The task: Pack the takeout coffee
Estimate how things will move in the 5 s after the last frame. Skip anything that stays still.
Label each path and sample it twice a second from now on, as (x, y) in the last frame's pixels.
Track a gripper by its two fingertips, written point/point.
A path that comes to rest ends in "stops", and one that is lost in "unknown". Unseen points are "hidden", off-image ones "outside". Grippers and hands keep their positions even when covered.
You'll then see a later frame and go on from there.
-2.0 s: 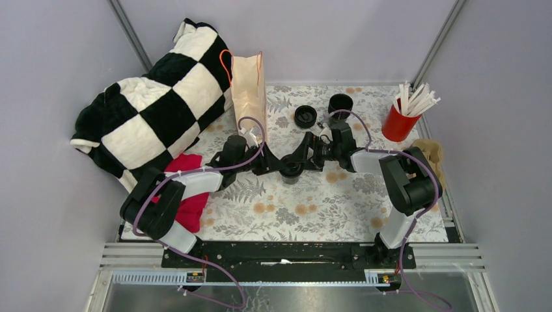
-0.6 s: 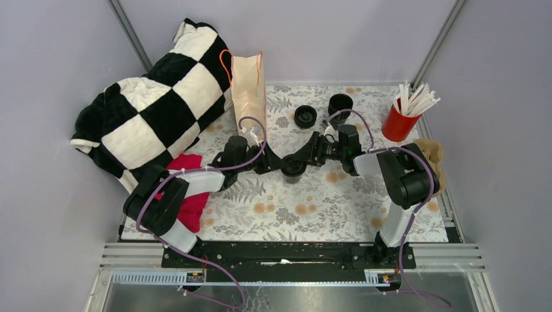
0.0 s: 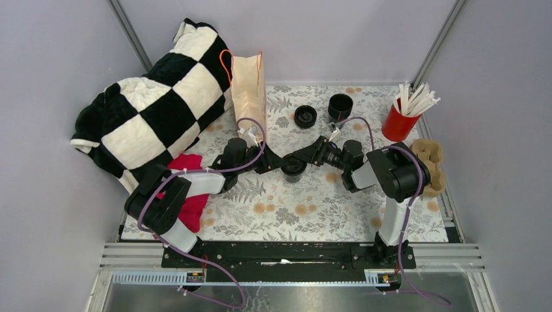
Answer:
robot's right gripper: (293, 157)/(298, 158) (293, 153)/(300, 153) (285, 157)/(298, 160) (290, 160)/(301, 164) (294, 161)/(306, 167) (303, 156)/(316, 164) (304, 164)/(316, 170) (302, 167)/(312, 172) (302, 165)/(307, 168) (302, 164)/(311, 168) (301, 163)/(306, 169)

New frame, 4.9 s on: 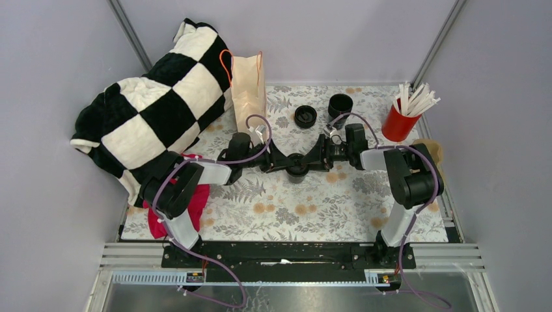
robot's left gripper: (286, 168)/(292, 164) (286, 168)/(291, 165) (284, 165)/(290, 162) (279, 168)/(291, 162) (275, 169)/(291, 163) (277, 165)/(293, 159) stops
robot's right gripper: (301, 163)/(306, 169) (301, 164)/(305, 170) (301, 161)/(307, 167) (302, 161)/(311, 168) (303, 157)/(313, 164) (301, 155)/(311, 162) (298, 152)/(308, 158) (297, 153)/(304, 160) (297, 153)/(304, 161) (299, 153)/(306, 159) (297, 158)/(304, 161)

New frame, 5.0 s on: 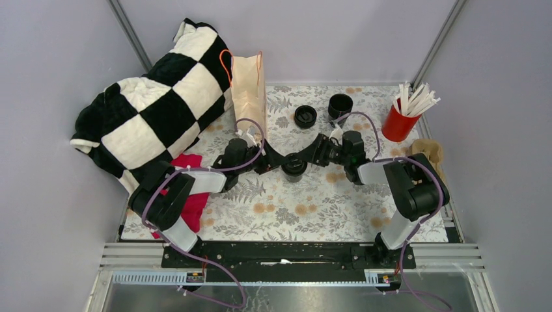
black lidded coffee cup: (293, 168) (294, 168) (294, 173) (294, 177) (295, 181) (296, 182) (296, 181) (296, 178) stops
robot's left gripper: (278, 166)/(287, 161) (279, 166)/(288, 161) (280, 165)/(291, 161) (279, 168)/(295, 164) (275, 173)/(294, 169) (280, 178)/(296, 174) (282, 183)/(295, 179) (284, 180)/(294, 177) (280, 178)/(294, 173) (278, 173)/(292, 167) (280, 173)/(291, 167)
robot's right gripper: (296, 159)/(303, 162) (296, 158)/(302, 160) (296, 163)/(307, 167) (297, 168)/(307, 172) (297, 169)/(307, 173) (297, 169)/(308, 173) (297, 170)/(308, 174) (296, 170)/(307, 175) (295, 167)/(306, 173) stops

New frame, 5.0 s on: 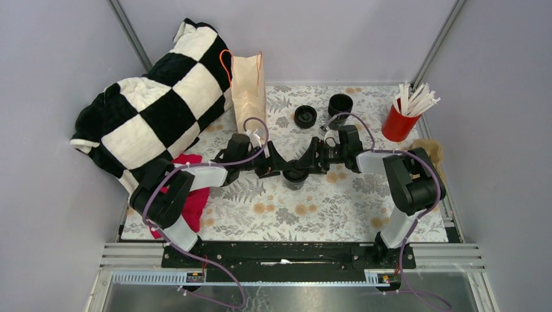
robot's right gripper: (295, 166)/(303, 172) (297, 167)/(307, 173) (312, 166)/(321, 172) (310, 167)/(313, 171) (310, 169)/(313, 172) (309, 173)/(312, 176) (307, 174)/(308, 175) (304, 152)/(312, 158) (303, 155)/(306, 158) (306, 158)/(314, 163) (305, 165)/(314, 170)

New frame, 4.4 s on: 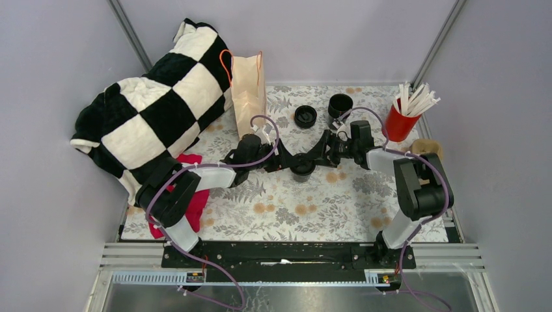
black lidded coffee cup: (302, 168) (302, 169) (302, 170) (302, 171) (303, 171) (304, 172) (304, 172) (305, 170) (318, 159) (342, 148) (358, 145)
robot's left gripper: (287, 166)/(298, 163) (288, 166)/(299, 163) (289, 168)/(300, 165) (287, 169)/(299, 166) (283, 171)/(300, 168) (276, 160)/(295, 158) (254, 133)/(277, 137) (243, 136)/(267, 140) stops
robot's right gripper: (305, 157)/(313, 163) (304, 166)/(315, 171) (306, 165)/(310, 170) (306, 163)/(314, 168) (310, 161)/(323, 166) (303, 165)/(323, 160) (295, 166)/(315, 156) (297, 170)/(314, 160) (307, 160)/(326, 154) (362, 138)/(381, 142) (358, 136)/(380, 140)

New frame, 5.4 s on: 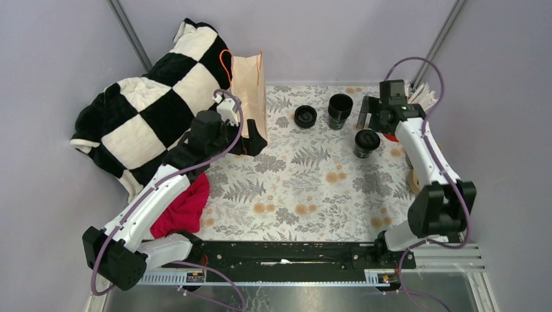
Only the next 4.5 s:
brown cardboard cup carrier: (428, 165) (428, 165) (428, 165) (428, 165) (428, 165) (427, 167) (427, 167) (431, 166) (434, 128) (343, 113)
robot's left gripper: (244, 138)/(266, 142) (247, 140)/(268, 143) (250, 144)/(272, 147) (251, 145)/(272, 148) (251, 145)/(272, 148) (251, 145)/(272, 148) (251, 145)/(273, 149) (253, 146)/(274, 149) (254, 147)/(274, 150) (247, 115)/(267, 113)
robot's right gripper: (362, 126)/(388, 131) (411, 146)/(430, 159) (411, 161)/(421, 169) (412, 162)/(420, 169) (414, 166)/(418, 170) (417, 166)/(419, 167) (419, 167)/(421, 169) (422, 171)/(424, 172) (430, 147)/(432, 148) (350, 123)/(352, 123)

